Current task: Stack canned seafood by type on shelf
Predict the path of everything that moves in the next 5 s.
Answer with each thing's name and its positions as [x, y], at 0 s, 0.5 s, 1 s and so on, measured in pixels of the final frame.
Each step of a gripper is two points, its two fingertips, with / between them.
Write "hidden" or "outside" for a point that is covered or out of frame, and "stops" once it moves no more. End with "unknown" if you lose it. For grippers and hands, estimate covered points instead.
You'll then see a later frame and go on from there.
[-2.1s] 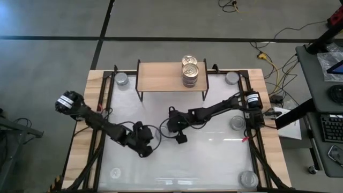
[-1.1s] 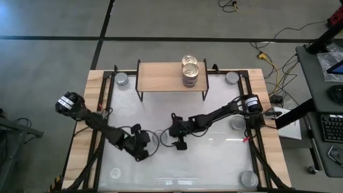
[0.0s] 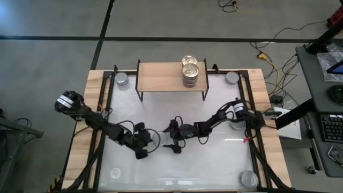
short silver can: [159, 139] [158, 139] [158, 139] [159, 139] [159, 140] [159, 140] [158, 136] [154, 125] [151, 113] [148, 100] [146, 90]
robot's left gripper: [153, 140]/[153, 140] [153, 141]/[153, 141] [155, 141]/[155, 141] [155, 141]/[155, 141] [155, 140]/[155, 140] [152, 136]/[152, 136] [143, 131]/[143, 131] [139, 132]/[139, 132] [140, 135]/[140, 135] [144, 138]/[144, 138] [143, 149]/[143, 149]
robot's right gripper: [163, 145]/[162, 132] [160, 146]/[159, 134] [161, 148]/[159, 135] [161, 149]/[159, 136] [160, 148]/[159, 135] [159, 146]/[158, 133] [159, 143]/[159, 130] [154, 133]/[156, 120] [150, 113]/[159, 103] [145, 103]/[155, 94] [142, 95]/[152, 87]

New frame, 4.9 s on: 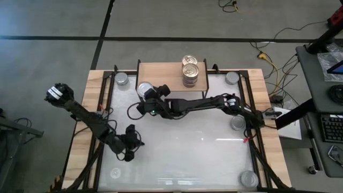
short silver can: [146, 91] [147, 89] [149, 86] [150, 84] [149, 84] stops
robot's left gripper: [144, 145]/[144, 145] [140, 155]/[140, 155] [142, 158]/[142, 158] [143, 160]/[143, 160] [143, 161]/[143, 161] [143, 161]/[143, 161] [143, 161]/[143, 161] [144, 160]/[144, 160] [144, 159]/[144, 159] [137, 125]/[137, 125] [133, 97]/[133, 97]
robot's right gripper: [141, 96]/[151, 87] [143, 93]/[153, 85] [146, 91]/[156, 83] [146, 90]/[156, 82] [146, 90]/[156, 81] stops

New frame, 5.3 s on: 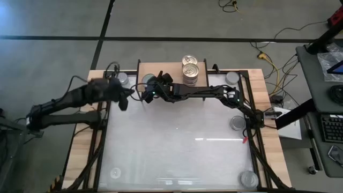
robot's left gripper: [135, 91]/[135, 91] [145, 86]/[145, 86] [151, 84]/[151, 84] [151, 85]/[151, 85] [150, 82]/[150, 82] [152, 83]/[152, 83] [153, 82]/[153, 82] [151, 80]/[151, 80] [152, 77]/[152, 77] [147, 72]/[147, 72] [141, 69]/[141, 69]
robot's right gripper: [146, 87]/[156, 78] [146, 87]/[156, 78] [146, 87]/[156, 78] [146, 88]/[157, 79] [147, 88]/[157, 79] [147, 88]/[157, 79] [147, 89]/[156, 79] [148, 91]/[156, 81] [147, 102]/[155, 90] [167, 117]/[171, 103] [173, 120]/[177, 106]

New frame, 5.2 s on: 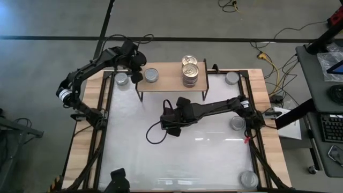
robot's left gripper: [141, 70]/[141, 70] [146, 78]/[146, 78] [141, 77]/[141, 77] [138, 102]/[138, 102] [153, 102]/[153, 102] [157, 95]/[157, 95] [155, 81]/[155, 81] [154, 79]/[154, 79] [153, 75]/[153, 75] [149, 78]/[149, 78] [151, 76]/[151, 76]
robot's right gripper: [172, 122]/[177, 108] [173, 122]/[178, 108] [174, 128]/[177, 113] [175, 145]/[176, 128] [182, 158]/[185, 141] [194, 163]/[197, 146] stops

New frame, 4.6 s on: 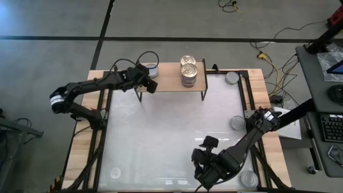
short silver can: [237, 123] [237, 123] [237, 123] hidden [235, 124] hidden [202, 141] [202, 141] [202, 141] [200, 142] [191, 148]
robot's left gripper: [148, 77]/[148, 77] [153, 78]/[153, 78] [156, 124]/[156, 124] [152, 166]/[152, 166] [155, 171]/[155, 171] [158, 167]/[158, 167] [169, 166]/[169, 166] [174, 161]/[174, 163] [183, 146]/[183, 148] [190, 133]/[191, 135] [185, 142]/[186, 144]
robot's right gripper: [195, 163]/[199, 147] [197, 161]/[201, 144] [217, 140]/[223, 131] [235, 121]/[235, 121] [221, 125]/[221, 125] [201, 149]/[201, 149] [209, 156]/[211, 152] [211, 154]/[217, 143] [206, 150]/[211, 137] [201, 150]/[205, 137] [193, 156]/[195, 142]

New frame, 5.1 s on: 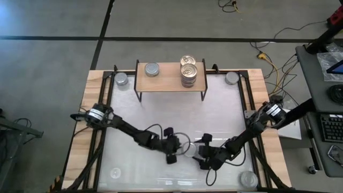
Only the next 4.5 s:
short silver can: [189, 149] [185, 151] [183, 153] stops
robot's left gripper: [182, 145]/[182, 147] [179, 153]/[179, 155] [179, 154]/[179, 156] [179, 153]/[180, 155] [177, 149]/[177, 160] [173, 151]/[173, 165] [170, 151]/[171, 165] [172, 152]/[172, 166] [173, 149]/[173, 162] [174, 150]/[174, 164]
robot's right gripper: [193, 158]/[194, 143] [188, 161]/[188, 147] [185, 160]/[186, 146] [185, 161]/[185, 146] [184, 161]/[185, 146] [184, 160]/[184, 146] [186, 161]/[186, 147] [190, 162]/[191, 148] stops

